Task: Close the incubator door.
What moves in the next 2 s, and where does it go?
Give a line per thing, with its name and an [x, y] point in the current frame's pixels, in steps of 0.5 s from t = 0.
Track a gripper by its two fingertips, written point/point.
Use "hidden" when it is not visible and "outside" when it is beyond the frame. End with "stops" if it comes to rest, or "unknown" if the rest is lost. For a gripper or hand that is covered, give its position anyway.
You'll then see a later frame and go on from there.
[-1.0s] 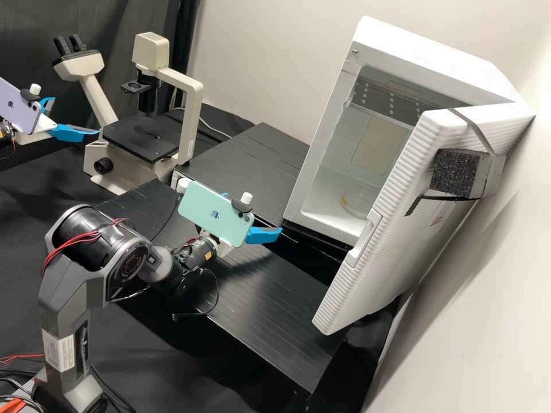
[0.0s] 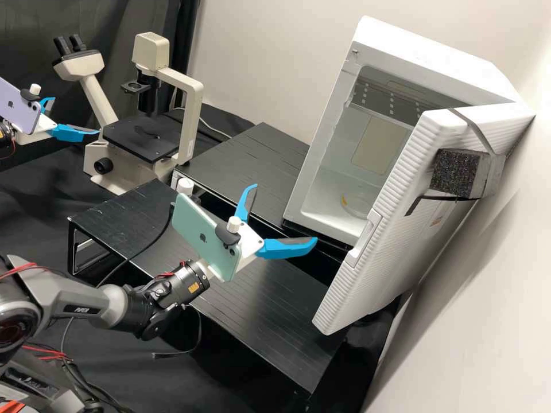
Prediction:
white incubator door: [415, 212] [415, 211] [414, 211] [409, 196] [403, 182]
right gripper: [257, 184]/[317, 239] [285, 207]/[340, 277] [313, 231]/[362, 314] [293, 209]/[345, 282] [274, 188]/[328, 250]

